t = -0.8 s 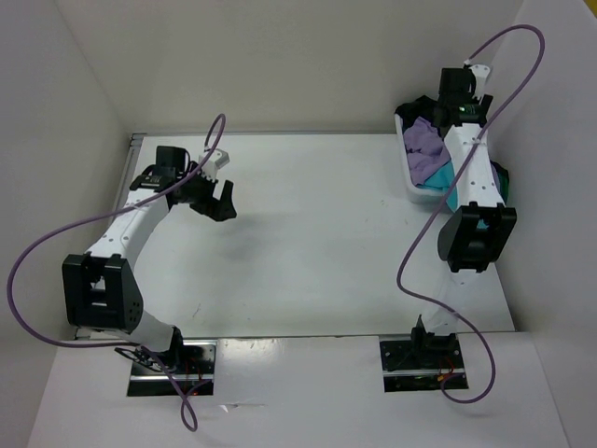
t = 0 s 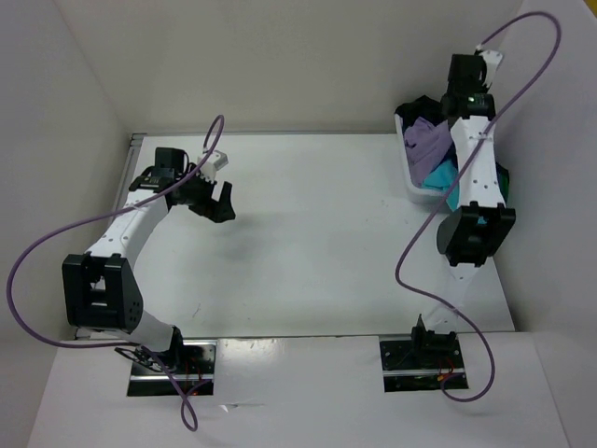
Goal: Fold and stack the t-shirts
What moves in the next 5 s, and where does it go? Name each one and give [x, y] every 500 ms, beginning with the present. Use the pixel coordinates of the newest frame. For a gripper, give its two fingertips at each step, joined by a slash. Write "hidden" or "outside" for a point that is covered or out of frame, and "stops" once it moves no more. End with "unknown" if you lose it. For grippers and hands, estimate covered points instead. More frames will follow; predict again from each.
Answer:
purple t-shirt: [431, 149] [423, 126] [309, 157] [277, 198] [270, 209] [270, 209] [270, 209] [270, 209] [270, 209] [272, 208] [275, 207]
robot's left gripper: [214, 204]/[234, 216] [211, 201]/[232, 213] [162, 154]/[190, 163] [203, 207]/[222, 228] [220, 211]/[234, 232] [239, 236]/[240, 237] [239, 234]/[239, 234] [234, 228]/[239, 237] [235, 219]/[242, 229] [234, 224]/[242, 236] [236, 237]/[238, 241]
robot's right gripper: [467, 113]/[467, 113] [459, 22]/[459, 22] [342, 39]/[355, 39] [314, 140]/[344, 140] [334, 174]/[361, 175] [344, 185]/[362, 188] [330, 198]/[345, 200] [333, 198]/[341, 200] [336, 201]/[336, 201] [346, 183]/[346, 183] [349, 182]/[349, 182]

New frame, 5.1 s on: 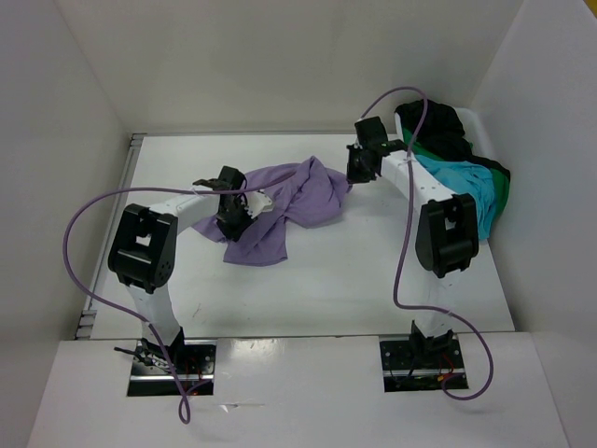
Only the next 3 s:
purple t-shirt: [275, 207] [277, 206] [284, 129] [278, 154] [280, 177] [319, 118] [286, 164]
robot's left gripper: [236, 238]/[238, 240] [238, 235]/[238, 235] [158, 67]/[158, 67] [139, 125]/[139, 125] [167, 156]/[167, 156] [113, 20]/[113, 20] [151, 176]/[151, 176]
robot's right gripper: [350, 181]/[350, 181] [356, 177]/[356, 177] [420, 46]/[420, 46] [404, 133]/[404, 133] [353, 111]/[353, 111] [445, 18]/[445, 18] [368, 173]/[368, 173]

